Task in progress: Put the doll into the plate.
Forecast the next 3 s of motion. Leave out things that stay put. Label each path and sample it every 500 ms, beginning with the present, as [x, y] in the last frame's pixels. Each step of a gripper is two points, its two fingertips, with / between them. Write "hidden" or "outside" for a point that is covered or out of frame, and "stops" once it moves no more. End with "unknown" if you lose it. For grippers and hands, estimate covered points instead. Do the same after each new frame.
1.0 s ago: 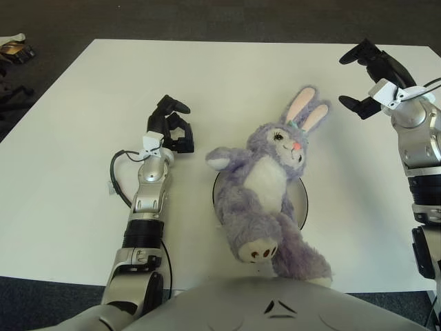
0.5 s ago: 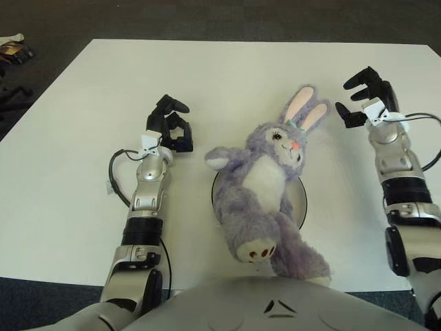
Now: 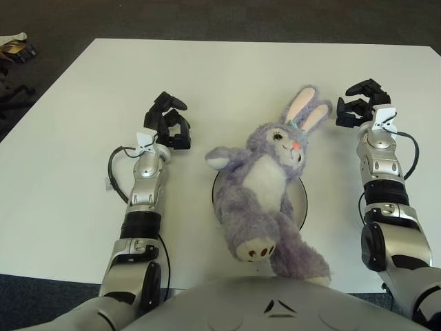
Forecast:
left gripper: [185, 119]/[187, 108] [181, 117]/[185, 106] [178, 116]/[182, 105] [175, 116]/[179, 105] [174, 118]/[177, 106] [174, 120]/[178, 108] [175, 121]/[178, 110]
right gripper: [340, 97]/[346, 94] [339, 105]/[342, 103] [336, 111]/[337, 108] [330, 118]/[332, 113] [322, 125]/[324, 119] [318, 125]/[318, 121] [317, 124]/[318, 121]

